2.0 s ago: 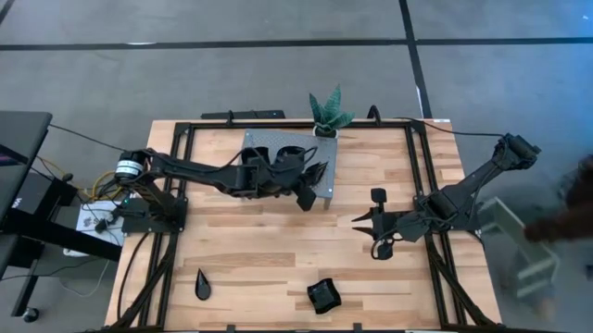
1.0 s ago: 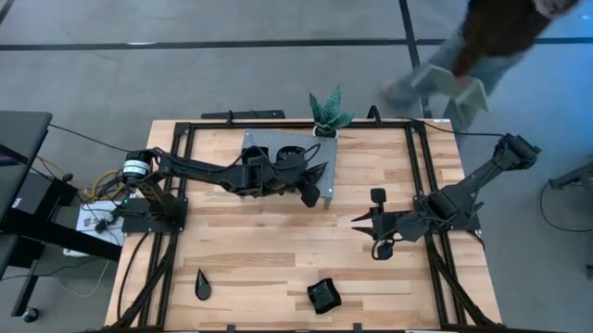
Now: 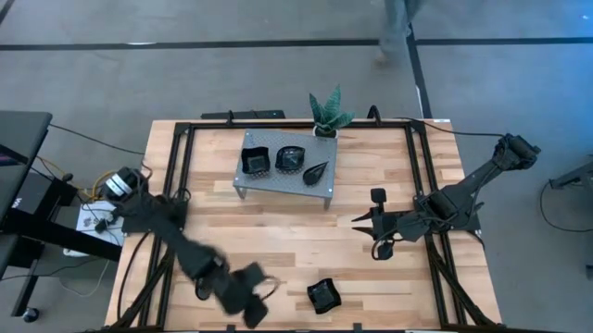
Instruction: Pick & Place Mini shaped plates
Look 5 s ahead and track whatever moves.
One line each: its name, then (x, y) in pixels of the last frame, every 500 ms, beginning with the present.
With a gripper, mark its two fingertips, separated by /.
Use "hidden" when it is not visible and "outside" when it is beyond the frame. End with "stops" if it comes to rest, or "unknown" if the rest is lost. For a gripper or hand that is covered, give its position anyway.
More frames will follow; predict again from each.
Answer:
black teardrop dish: (202, 286) hidden hidden hidden hidden hidden hidden (316, 155) (316, 157) (315, 159) (314, 170)
robot's left gripper: (266, 305)/(268, 308) (212, 295)/(215, 296) (204, 290)/(209, 292) (206, 289)/(210, 291) (208, 289)/(211, 290) (258, 289)/(258, 289) (309, 223)/(309, 223) (313, 180)/(313, 180) (311, 181)/(311, 182) (312, 179)/(313, 181) (308, 172)/(309, 174)

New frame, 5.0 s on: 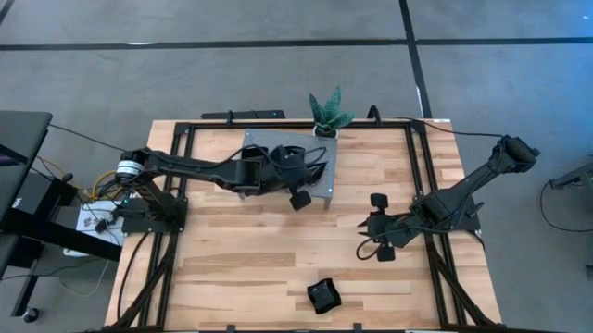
black wavy square dish: (324, 296) (324, 296) (324, 296) (324, 296) (324, 296) (324, 296) (324, 296) (319, 287) (274, 214) (254, 164) (255, 156)
robot's left gripper: (308, 172)/(309, 174) (298, 168)/(298, 168) (301, 175)/(301, 175) (308, 186)/(308, 186) (308, 272)/(308, 275) (318, 275)/(319, 283) (316, 280)/(317, 287) (316, 274)/(316, 274) (265, 195)/(265, 195) (250, 151)/(250, 151) (252, 146)/(252, 146)

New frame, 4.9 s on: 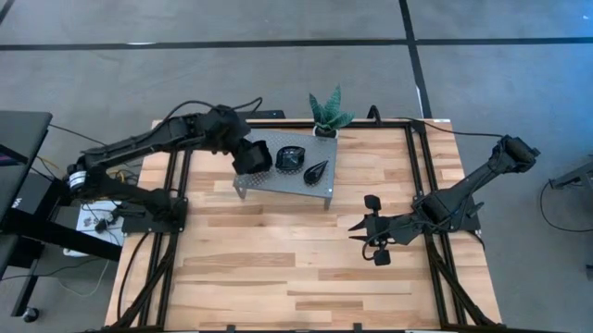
robot's left gripper: (250, 145)/(251, 145) (250, 144)/(251, 144) (253, 143)/(256, 147) (230, 150)/(231, 152) (235, 187)/(235, 189) (217, 177)/(217, 179) (219, 177)/(219, 179) (228, 192)/(228, 194) stops
robot's right gripper: (349, 237)/(348, 231) (349, 237)/(348, 231) (349, 237)/(348, 231) (370, 232)/(368, 226) (379, 219)/(377, 214) (388, 216)/(386, 210) (375, 214)/(374, 209) (371, 203)/(370, 198) stops

